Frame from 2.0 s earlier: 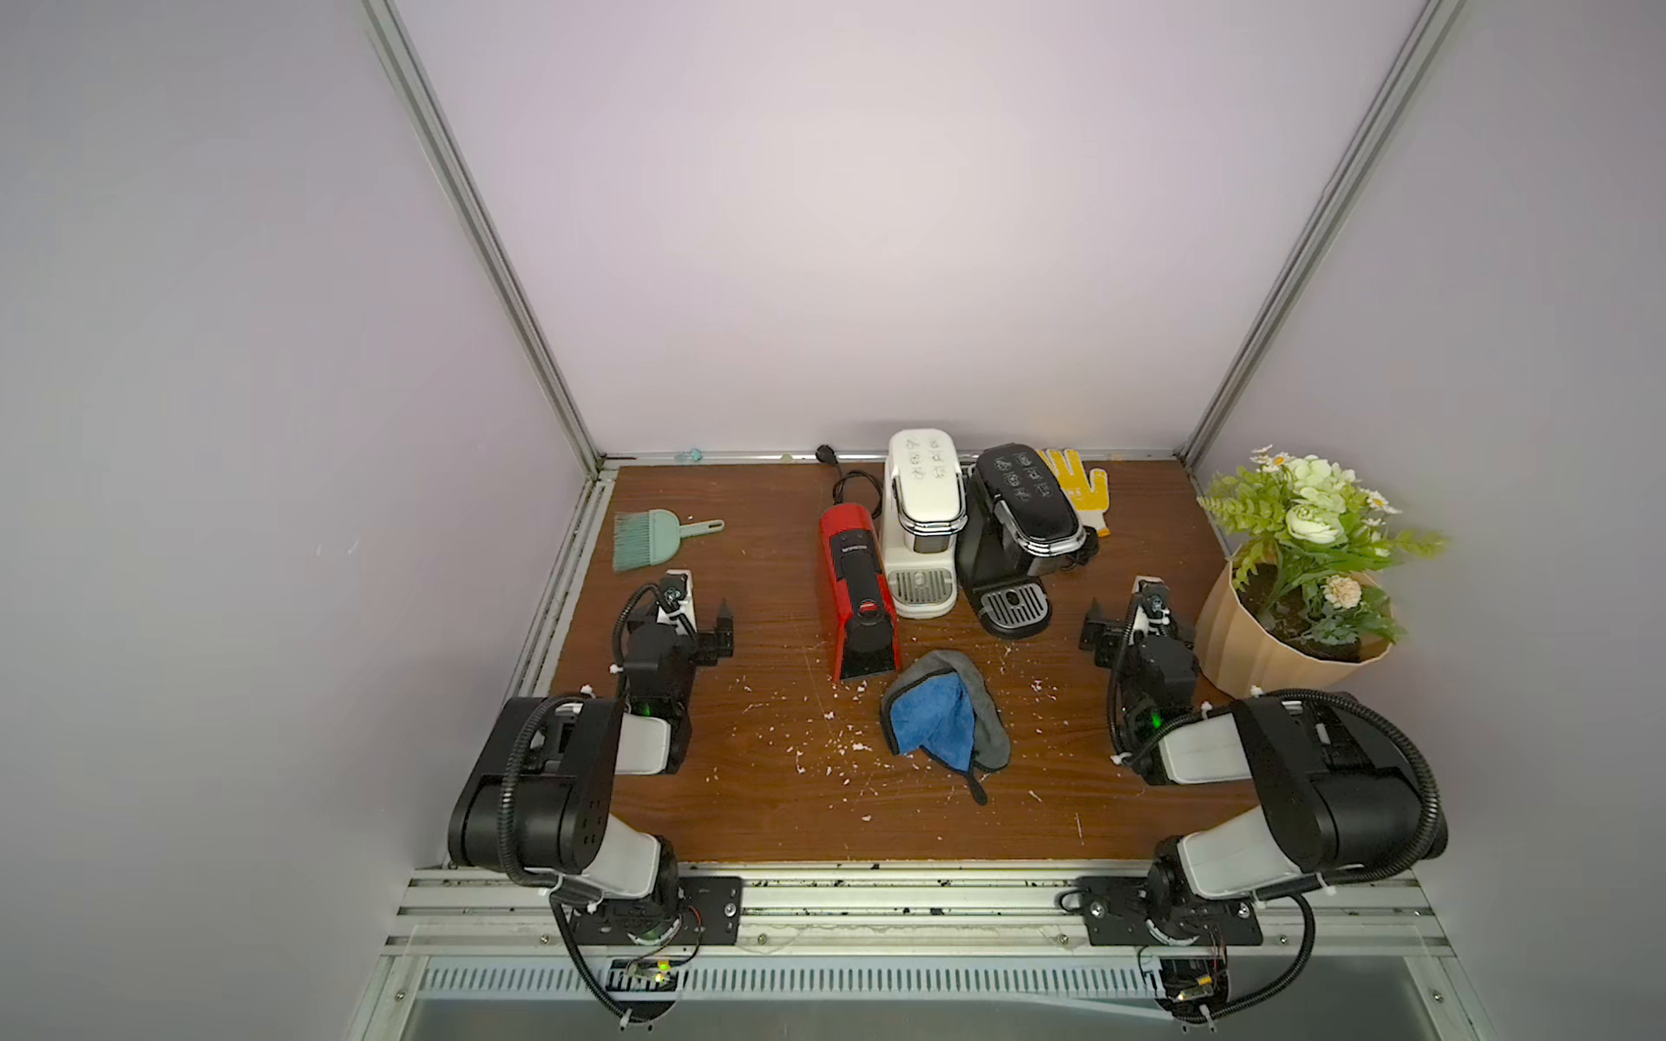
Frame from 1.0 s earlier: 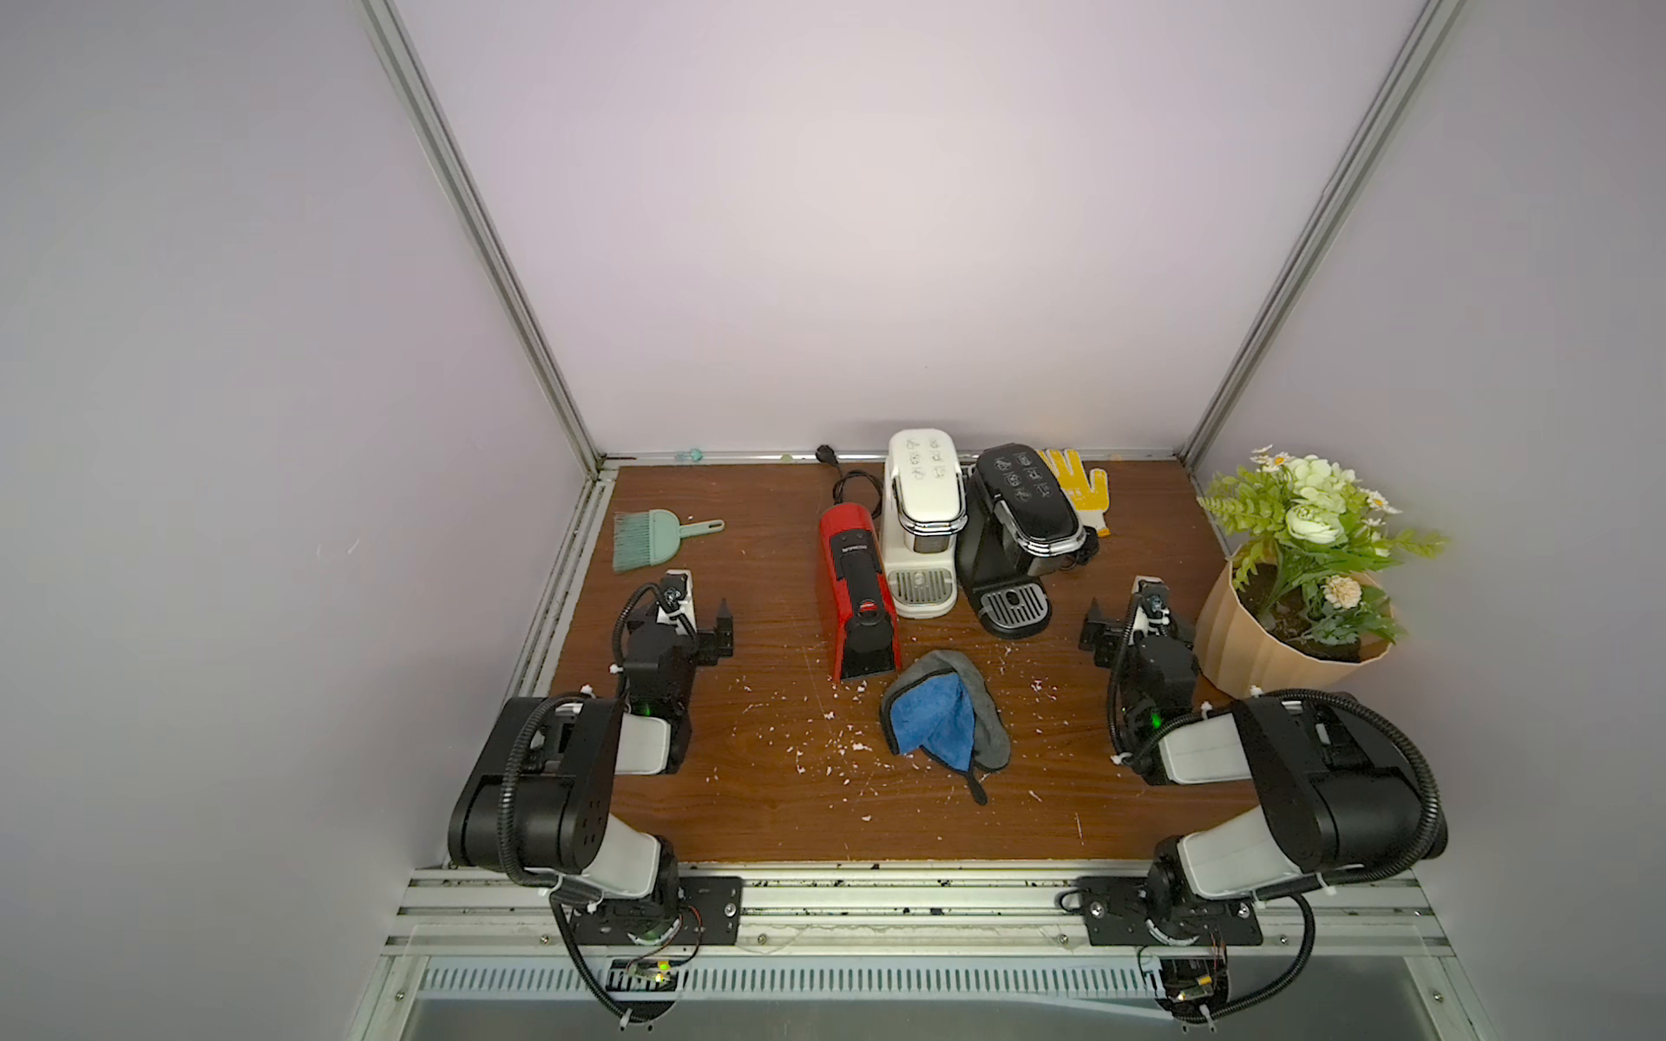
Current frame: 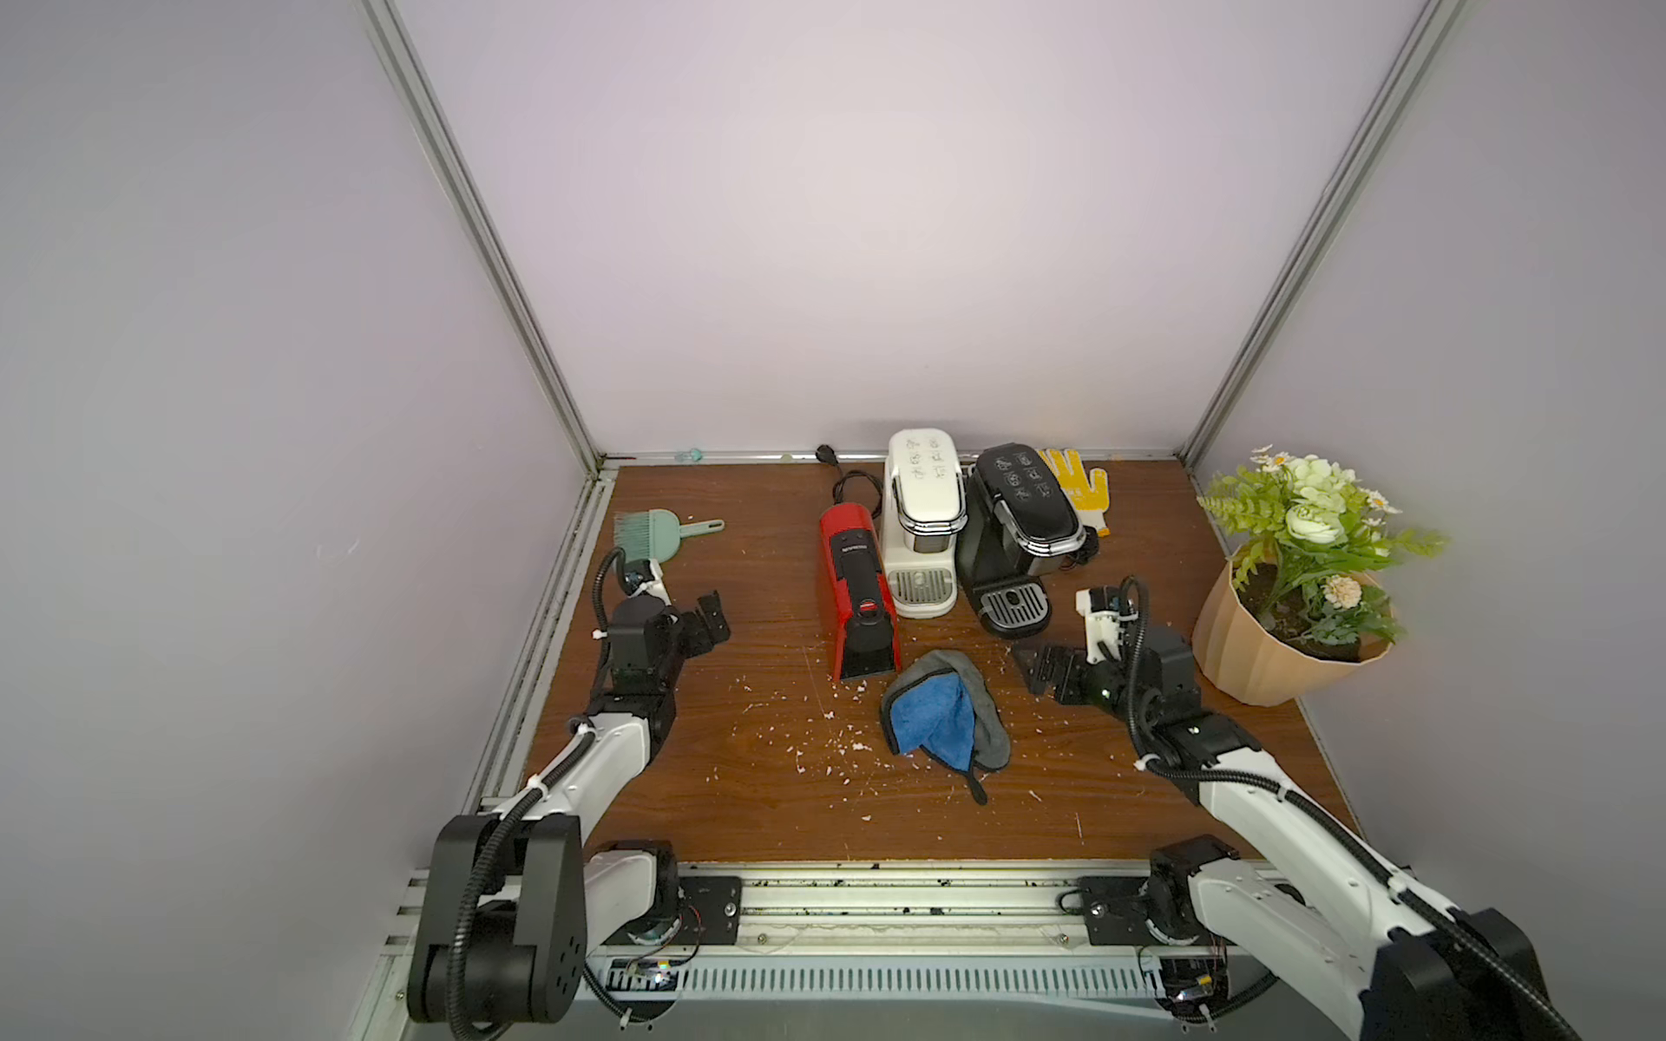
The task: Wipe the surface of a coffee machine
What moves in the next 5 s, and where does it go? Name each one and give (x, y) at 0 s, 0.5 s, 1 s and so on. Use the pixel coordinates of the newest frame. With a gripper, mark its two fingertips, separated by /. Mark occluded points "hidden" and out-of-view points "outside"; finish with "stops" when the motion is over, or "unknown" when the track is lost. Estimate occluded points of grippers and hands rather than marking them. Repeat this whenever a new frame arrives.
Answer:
blue and grey cloth: (945, 716) (945, 716) (936, 712) (936, 707) (955, 691) (916, 634) (877, 577) (861, 547) (920, 613) (920, 629) (902, 635)
left gripper: (661, 578)/(716, 591) (692, 606)/(737, 625) (693, 609)/(738, 627) (698, 609)/(743, 628) (715, 609)/(752, 633) (735, 611)/(766, 633) (755, 613)/(780, 634) (779, 618)/(799, 638) (817, 639)/(832, 655) (825, 662)/(837, 681) (812, 652)/(830, 675)
right gripper: (1026, 687)/(1015, 648) (981, 718)/(987, 677) (909, 702)/(918, 672) (899, 699)/(909, 684) (918, 685)/(923, 675) (886, 636)/(891, 625) (854, 586)/(859, 576) (843, 559)/(848, 549) (904, 612)/(909, 602) (902, 627)/(907, 617) (882, 636)/(887, 625)

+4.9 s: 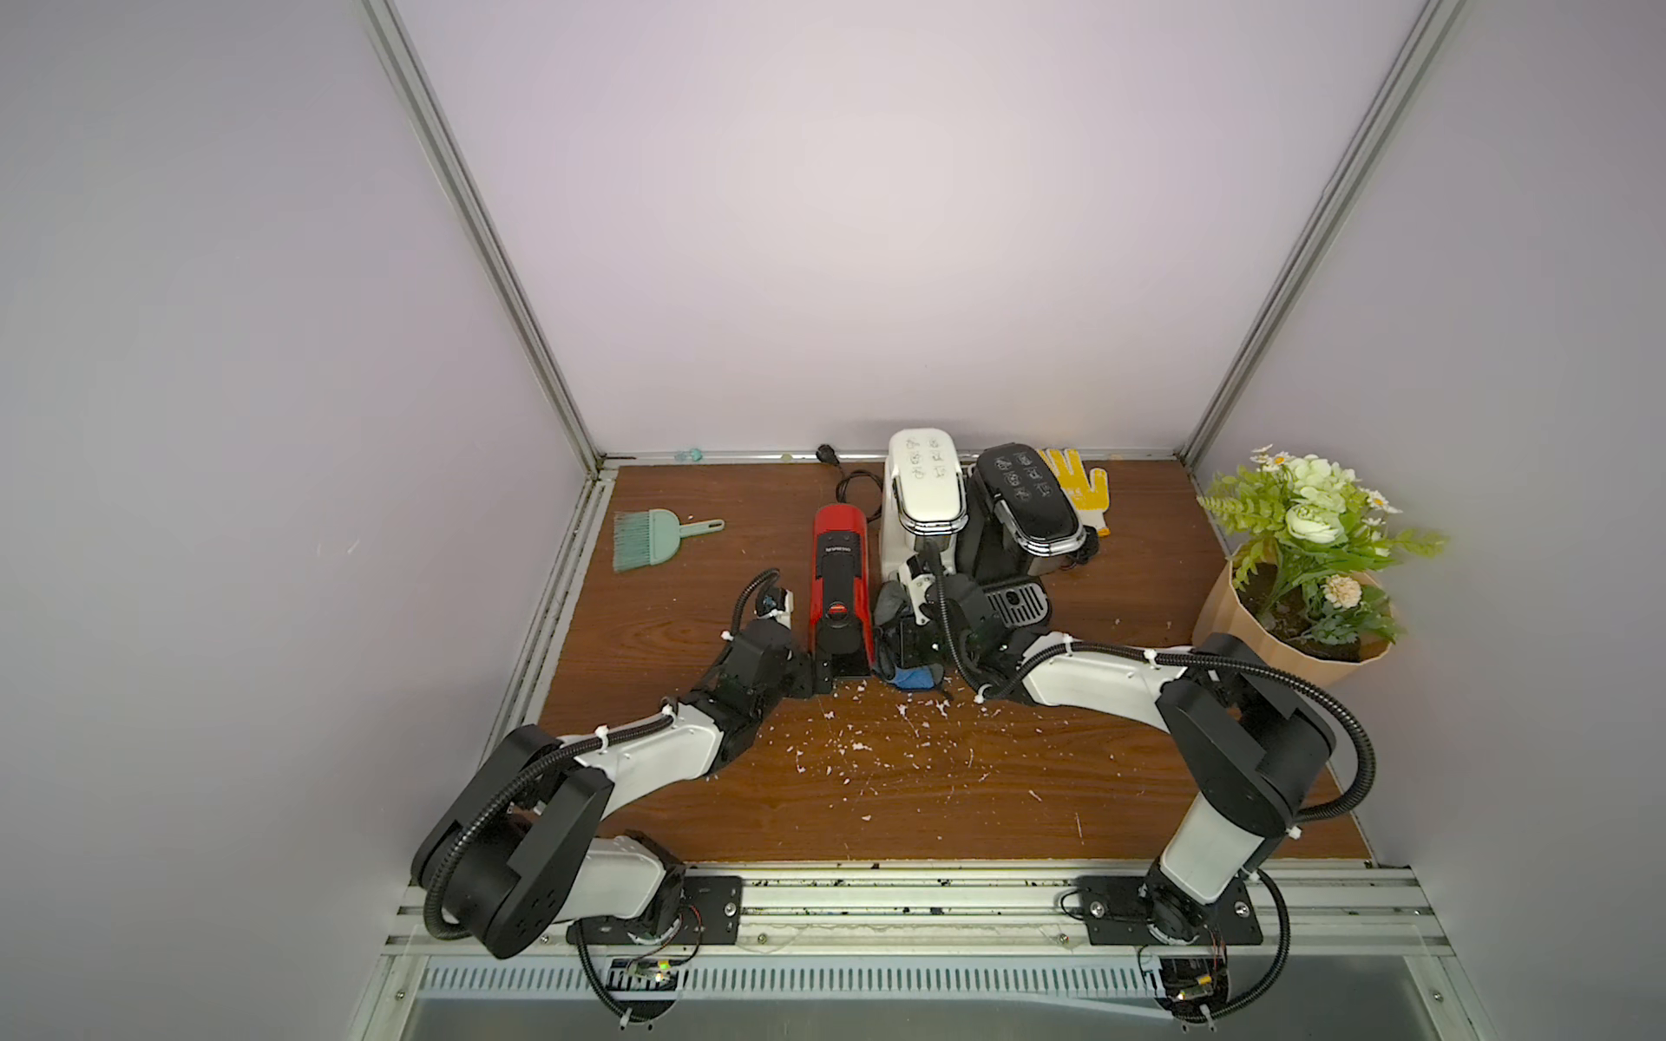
blue and grey cloth: (906, 638) (888, 625) (873, 582) (862, 559) (862, 583) (862, 607) (843, 541) (834, 511) (858, 555) (855, 617) (843, 679)
right gripper: (885, 638)/(890, 627) (870, 628)/(876, 617) (855, 590)/(860, 580) (843, 570)/(848, 559) (842, 595)/(847, 584) (841, 620)/(846, 609) (820, 562)/(825, 552) (813, 532)/(818, 522) (837, 570)/(842, 560) (838, 625)/(843, 615) (830, 682)/(836, 671)

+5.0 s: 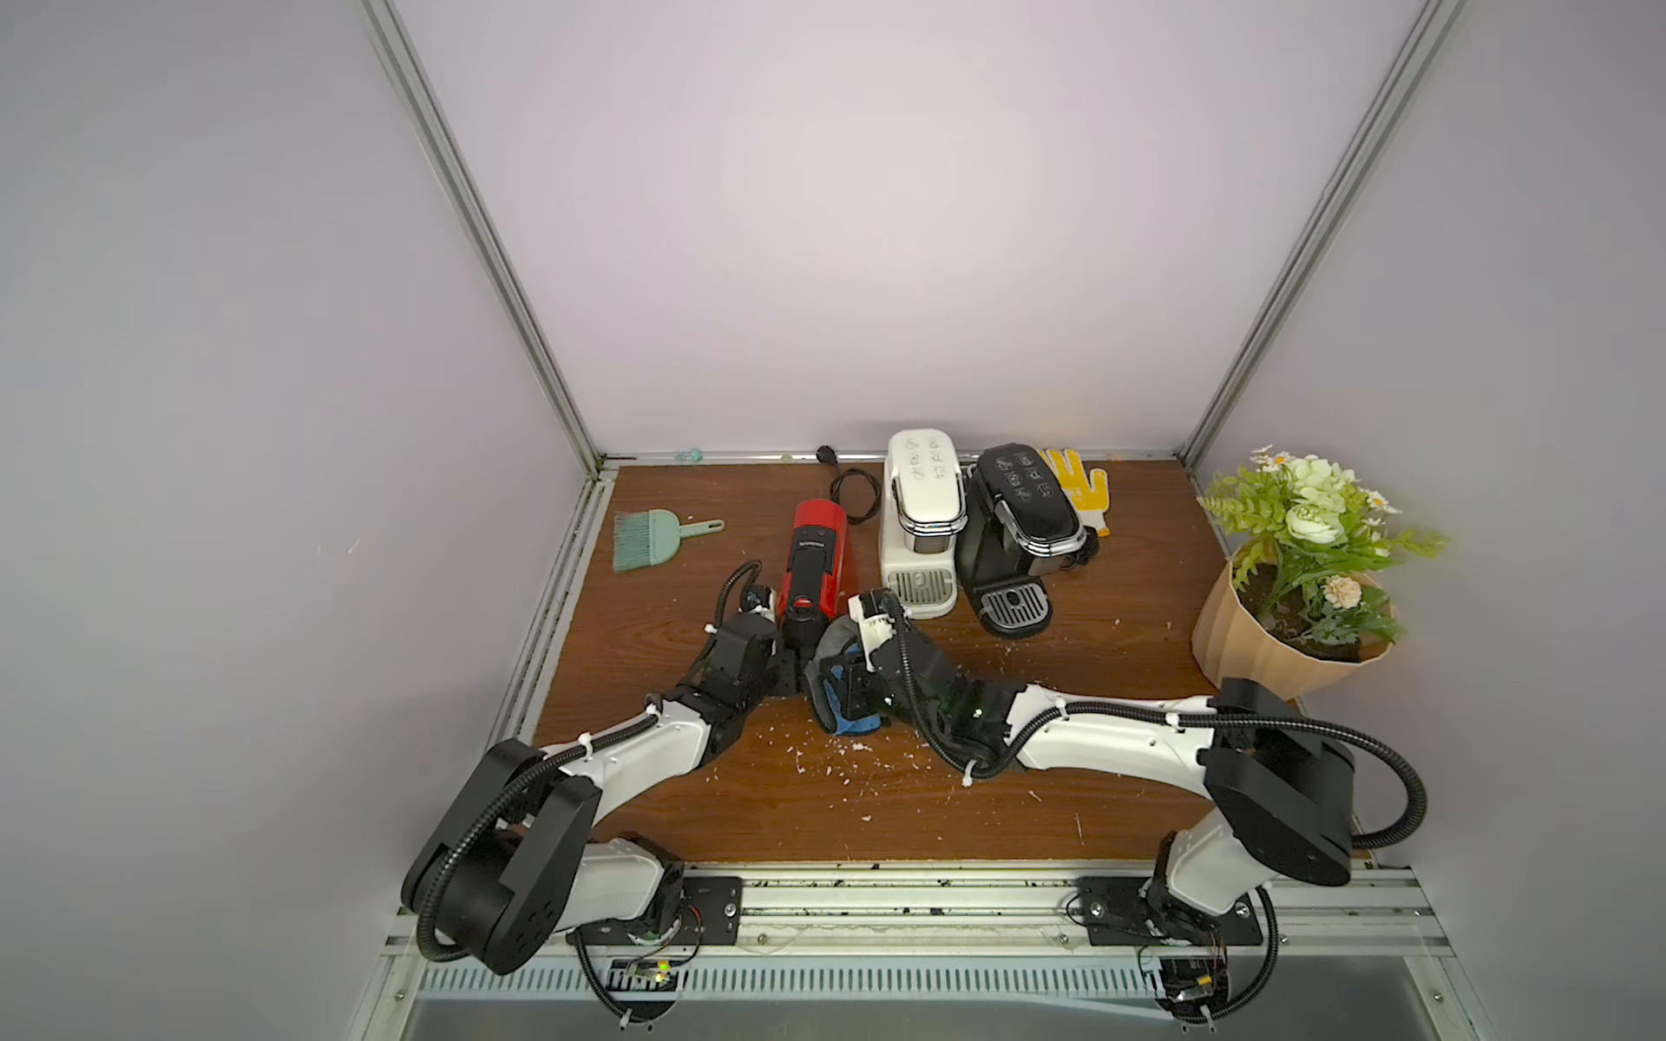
blue and grey cloth: (843, 679) (880, 639) (921, 600) (907, 594) (909, 599) (910, 608) (890, 593) (813, 543) (739, 570) (747, 556) (756, 541)
left gripper: (794, 645)/(817, 666) (812, 652)/(830, 674) (833, 648)/(841, 672) (896, 609)/(897, 623) (917, 586)/(917, 598) (926, 566)/(929, 574) (894, 550)/(897, 558) (797, 507)/(800, 517) (732, 536)/(737, 547) (745, 525)/(750, 535) (758, 514)/(763, 524)
right gripper: (830, 682)/(836, 671) (875, 652)/(880, 642) (913, 605)/(917, 594) (897, 599)/(897, 586) (905, 603)/(906, 589) (901, 611)/(905, 588) (895, 605)/(902, 577) (906, 597)/(906, 576) (908, 617)/(911, 596) stops

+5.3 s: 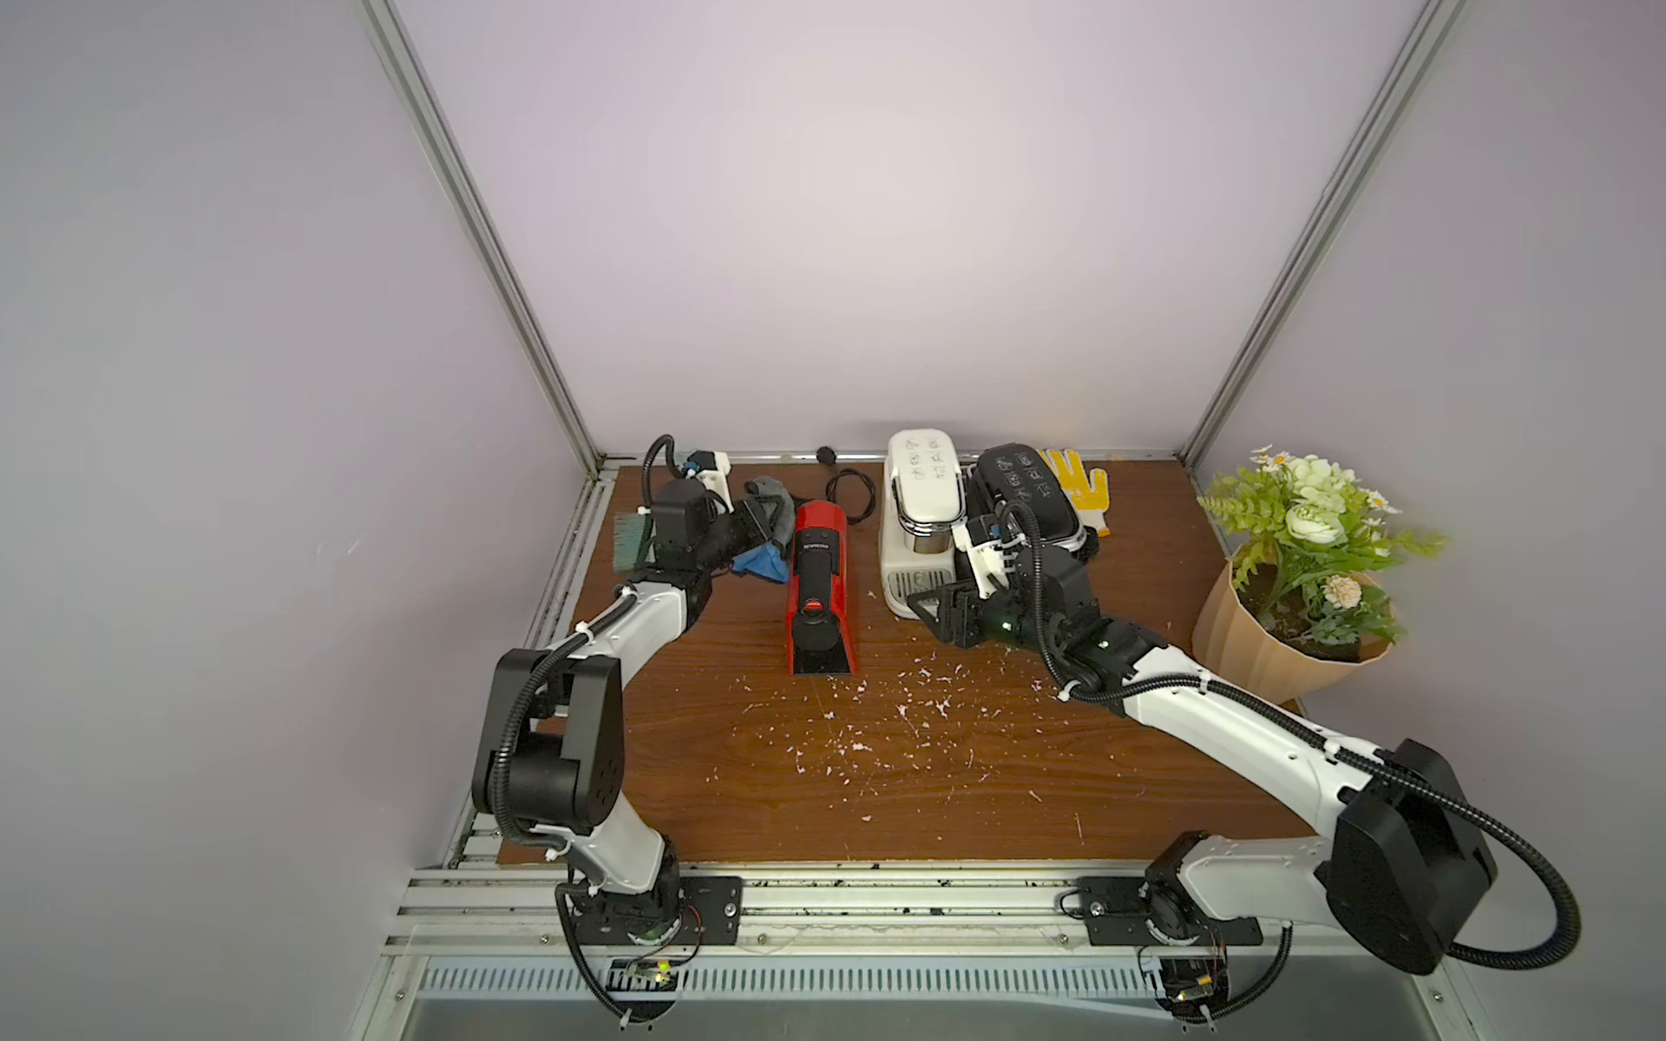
blue and grey cloth: (760, 534) (755, 582) (751, 606) (750, 631) (751, 638) (754, 614) (757, 590) (806, 535) (805, 587) (801, 648) (798, 696)
left gripper: (765, 507)/(771, 518) (766, 553)/(771, 563) (764, 579)/(769, 589) (766, 599)/(772, 610) (772, 600)/(777, 610) (775, 577)/(780, 587) (778, 553)/(783, 564) (810, 513)/(815, 523) (802, 566)/(808, 575) (791, 625)/(798, 634) (783, 674)/(790, 682)
right gripper: (908, 606)/(911, 591) (908, 612)/(911, 596) (903, 619)/(907, 603) (901, 623)/(906, 608) (903, 628)/(908, 612) (908, 635)/(913, 618) (913, 642)/(919, 624) stops

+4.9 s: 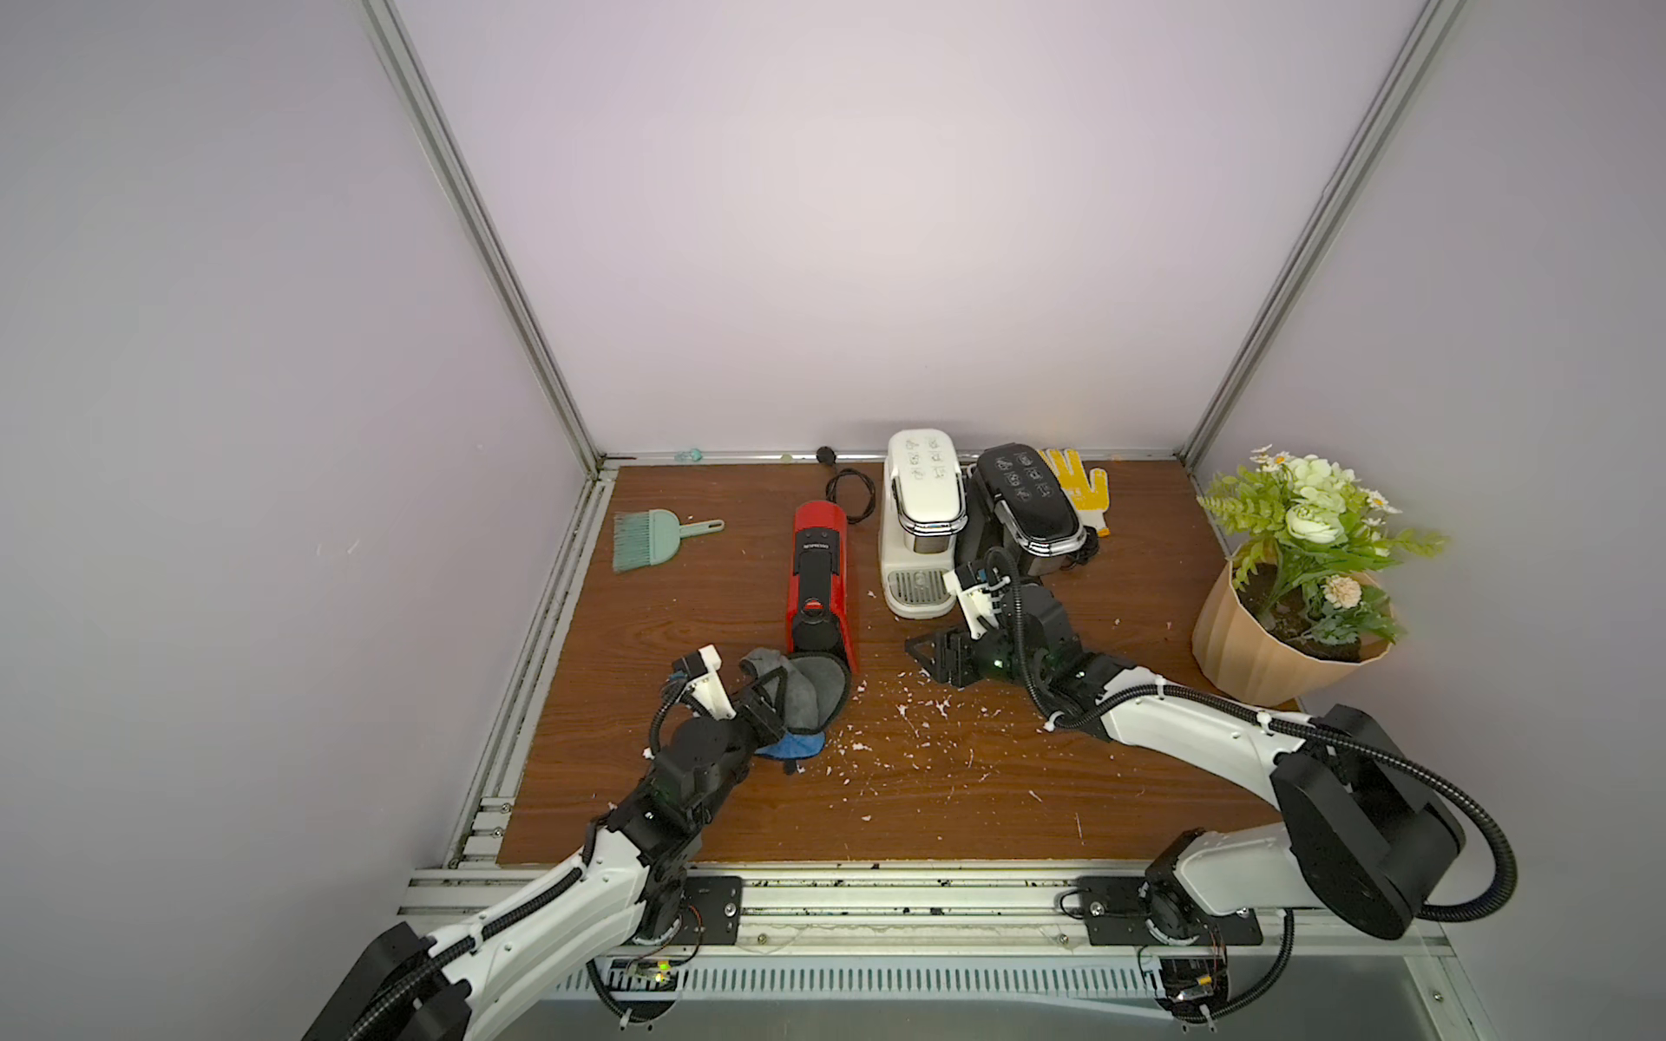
blue and grey cloth: (797, 700) (812, 684) (829, 686) (842, 682) (844, 676) (838, 674) (843, 682) (838, 669) stops
left gripper: (781, 677)/(789, 684) (797, 664)/(805, 671) (819, 664)/(827, 671) (838, 661)/(846, 669) (835, 652)/(843, 660) (825, 648)/(833, 656) (830, 656)/(838, 664) (830, 645)/(838, 653) (832, 642)/(840, 650) (826, 641)/(834, 649) (807, 645)/(815, 653)

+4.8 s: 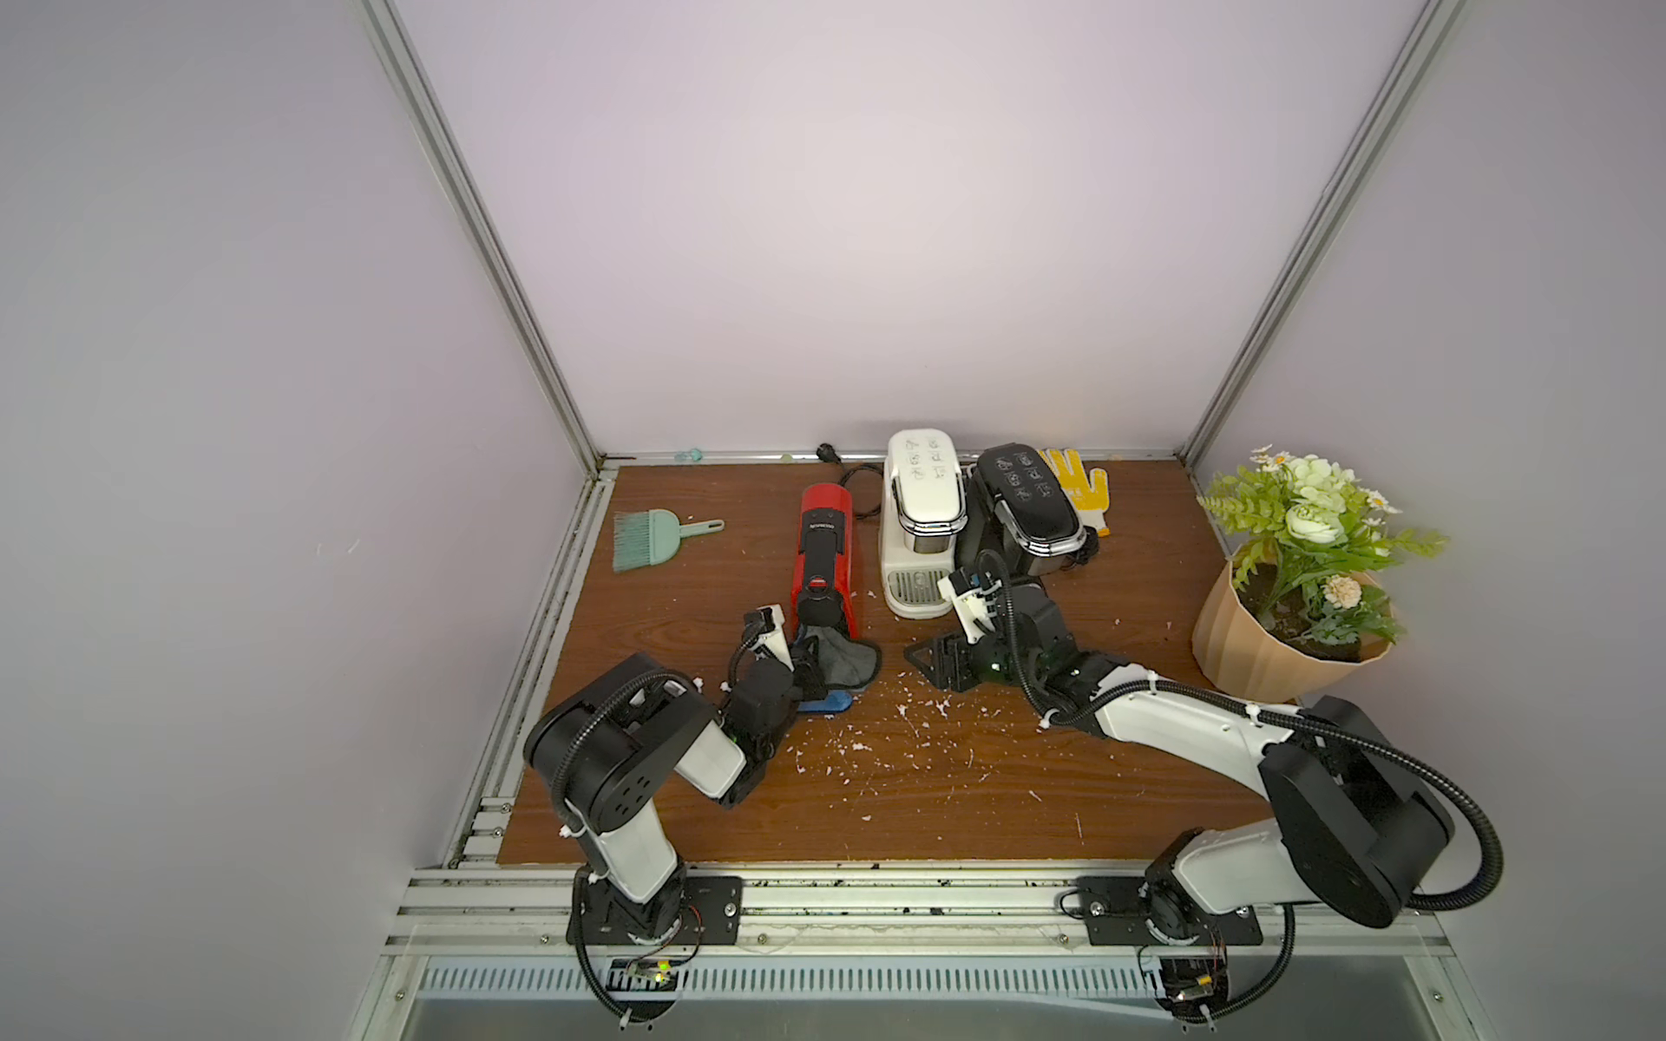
blue and grey cloth: (833, 669) (820, 668) (807, 667) (797, 669) (787, 681) (794, 684) (866, 591) (932, 489) (966, 466) (940, 447) (916, 461)
red coffee machine: (825, 565) (823, 565) (821, 565) (801, 561) (748, 555) stops
left gripper: (812, 645)/(820, 653) (799, 645)/(807, 653) (786, 645)/(794, 653) (777, 647)/(785, 655) (768, 658)/(776, 666) (776, 658)/(784, 666) (852, 559)/(857, 569) (929, 453)/(934, 464) (970, 434)/(975, 445) (938, 422)/(945, 433) (919, 432)/(927, 442)
right gripper: (906, 658)/(911, 640) (883, 643)/(891, 623) (860, 628)/(870, 606) (831, 595)/(843, 569) (782, 579)/(790, 550) (786, 612)/(794, 586) (892, 607)/(900, 583) (932, 652)/(942, 633) (956, 684)/(970, 668) (966, 695)/(983, 679) (968, 697)/(987, 682)

